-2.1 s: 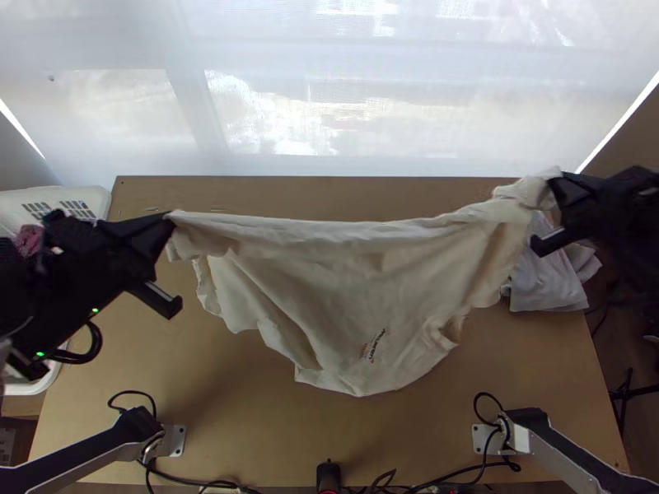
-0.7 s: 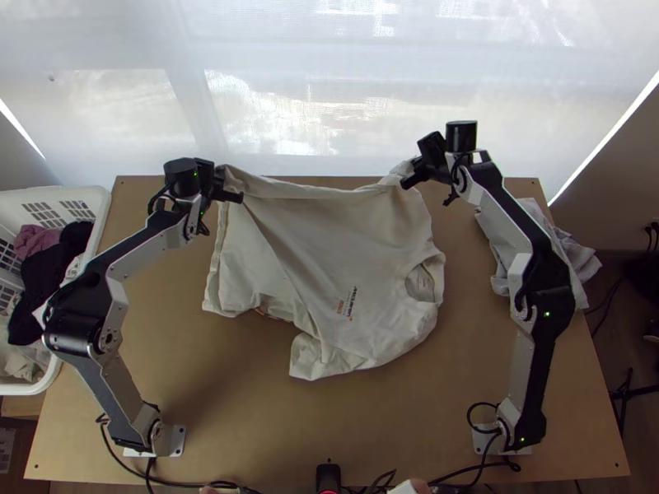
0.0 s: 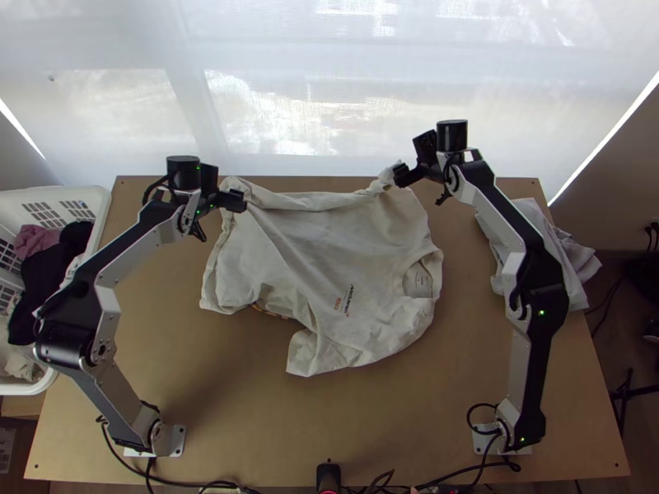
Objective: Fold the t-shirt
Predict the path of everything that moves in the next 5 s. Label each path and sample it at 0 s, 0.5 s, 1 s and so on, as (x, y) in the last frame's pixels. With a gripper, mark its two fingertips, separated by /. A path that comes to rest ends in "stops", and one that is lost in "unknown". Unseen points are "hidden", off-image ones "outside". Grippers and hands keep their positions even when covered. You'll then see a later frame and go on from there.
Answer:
robot's left gripper: (214, 184)/(243, 192) (173, 248)/(206, 258) (175, 287)/(206, 299) (179, 299)/(210, 311) (186, 304)/(216, 317) (192, 302)/(222, 315) (189, 294)/(219, 307) (194, 290)/(219, 300) (202, 300)/(217, 306) (209, 294)/(210, 294) (205, 272)/(206, 273)
robot's right gripper: (393, 164)/(423, 148) (421, 175)/(456, 157) (414, 166)/(448, 148) (391, 149)/(420, 143) (379, 149)/(400, 152) (396, 138)/(409, 151) (414, 142)/(431, 150) (407, 163)/(433, 159) (400, 204)/(427, 189) (377, 268)/(398, 237) (343, 352)/(347, 312)

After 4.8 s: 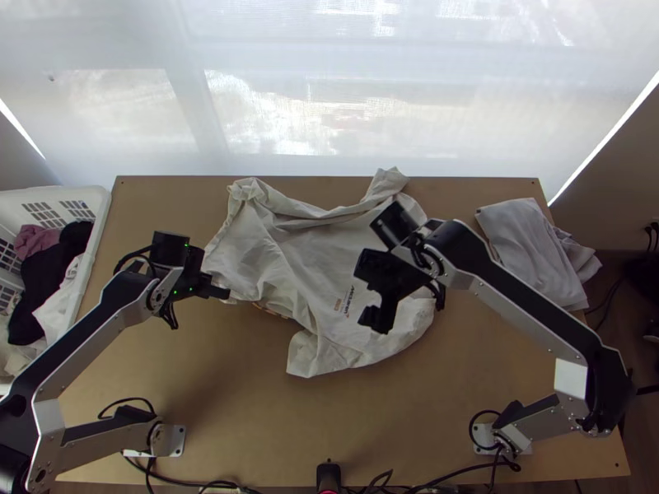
cream t-shirt: (329, 273) (328, 272) (326, 271) (326, 270) (327, 276) (329, 282) (332, 288) (337, 293) stops
robot's left gripper: (208, 280)/(208, 280) (200, 267)/(201, 267) (192, 264)/(193, 264) (182, 261)/(182, 261) (174, 267)/(174, 267) (165, 294)/(166, 295) (175, 311)/(175, 311) (182, 307)/(183, 308) stops
robot's right gripper: (356, 325)/(366, 287) (320, 374)/(319, 333) (315, 383)/(313, 345) (347, 335)/(348, 332) (372, 297)/(372, 296) (407, 342)/(407, 341) (420, 386)/(419, 377) (410, 401)/(408, 363) (392, 424)/(382, 382) (375, 445)/(364, 412) (366, 421)/(366, 420)

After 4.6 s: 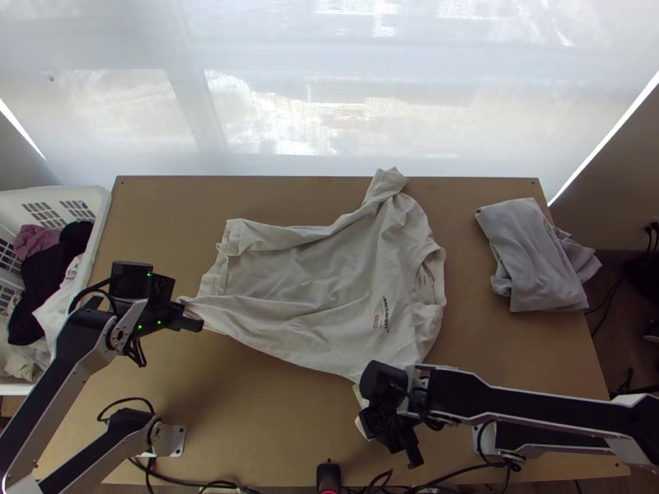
robot's right gripper: (375, 443)/(366, 418) (367, 414)/(367, 414) (384, 429)/(376, 400) (383, 451)/(370, 415) (375, 440)/(369, 425) (382, 416)/(382, 416) (416, 428)/(413, 419) (395, 425)/(387, 399) (380, 424)/(372, 400) (375, 403)/(374, 401) (372, 397)/(372, 397)

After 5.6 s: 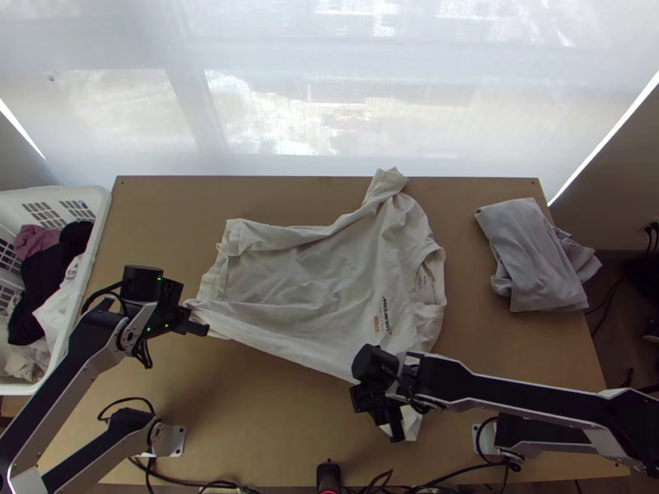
cream t-shirt: (340, 296) (339, 296) (339, 296) (338, 301) (337, 306) (335, 311) stops
robot's left gripper: (188, 313)/(188, 313) (187, 314)/(187, 314) (184, 314)/(185, 314) (185, 312)/(185, 313) (182, 315)/(182, 315) (156, 319)/(185, 328) (133, 275)/(172, 284) (192, 220)/(224, 230) (217, 233)/(246, 242) (237, 242)/(245, 245) (234, 220)/(234, 220)
robot's right gripper: (363, 409)/(358, 390) (360, 410)/(355, 391) (357, 401)/(356, 400) (355, 412)/(355, 412) (369, 456)/(369, 455) (362, 473)/(347, 431) (363, 359)/(367, 317) (407, 284)/(428, 248) (428, 275)/(453, 244) (439, 279)/(466, 249) (445, 273)/(473, 243)

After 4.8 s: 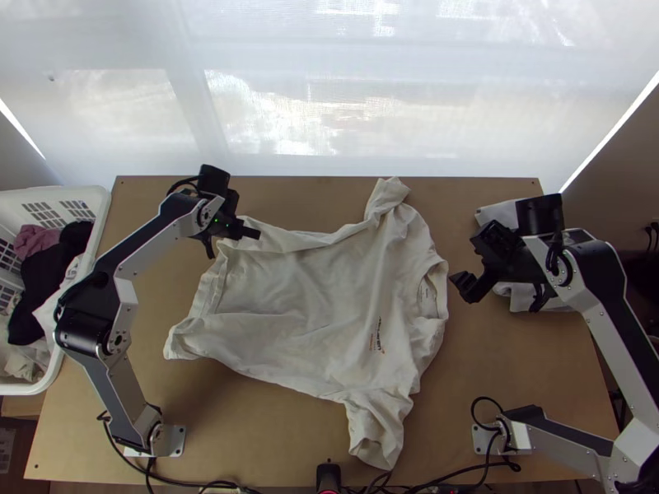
cream t-shirt: (334, 313) (326, 306) (323, 303) (321, 303) (321, 303) (321, 304) (319, 300) (316, 295) (311, 291) (302, 284) (300, 284)
robot's left gripper: (239, 233)/(239, 233) (221, 202)/(221, 202) (203, 185)/(203, 185) (197, 185)/(197, 185) (197, 188)/(197, 188) (196, 190)/(196, 190) (192, 194)/(192, 194) (190, 188)/(190, 188) (198, 179)/(198, 179) (189, 177)/(189, 177) (193, 173)/(193, 173)
robot's right gripper: (446, 279)/(474, 250) (430, 249)/(456, 221) (397, 204)/(420, 181) (379, 197)/(398, 177) (374, 200)/(386, 186) (382, 191)/(382, 191) (385, 170)/(386, 170) (377, 151)/(378, 150) (369, 157)/(370, 157) (360, 150)/(361, 149) (360, 154)/(361, 153)

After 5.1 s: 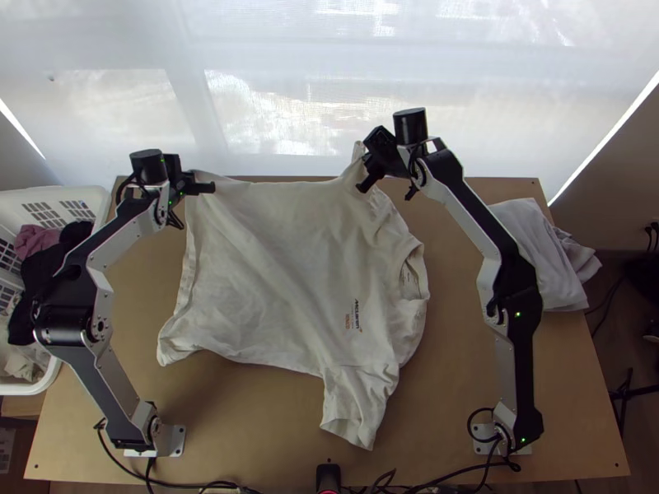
cream t-shirt: (300, 284) (300, 284) (300, 290) (301, 296) (302, 303) stops
robot's left gripper: (195, 173)/(195, 173) (195, 186)/(195, 186) (187, 191)/(187, 191) (185, 206)/(185, 206) (181, 216)/(181, 216) (178, 225)/(178, 225) (183, 239)/(183, 239) (191, 251)/(191, 251) (195, 264)/(195, 264) (190, 265)/(199, 266) (162, 301)/(191, 305)
robot's right gripper: (360, 154)/(361, 154) (368, 163)/(369, 162) (370, 185)/(371, 184) (367, 223)/(368, 222) (375, 252)/(376, 251) (384, 266)/(384, 265) (384, 276)/(385, 276) (383, 284)/(383, 283) (382, 287)/(383, 286) (376, 296)/(390, 274) (378, 287)/(400, 254)

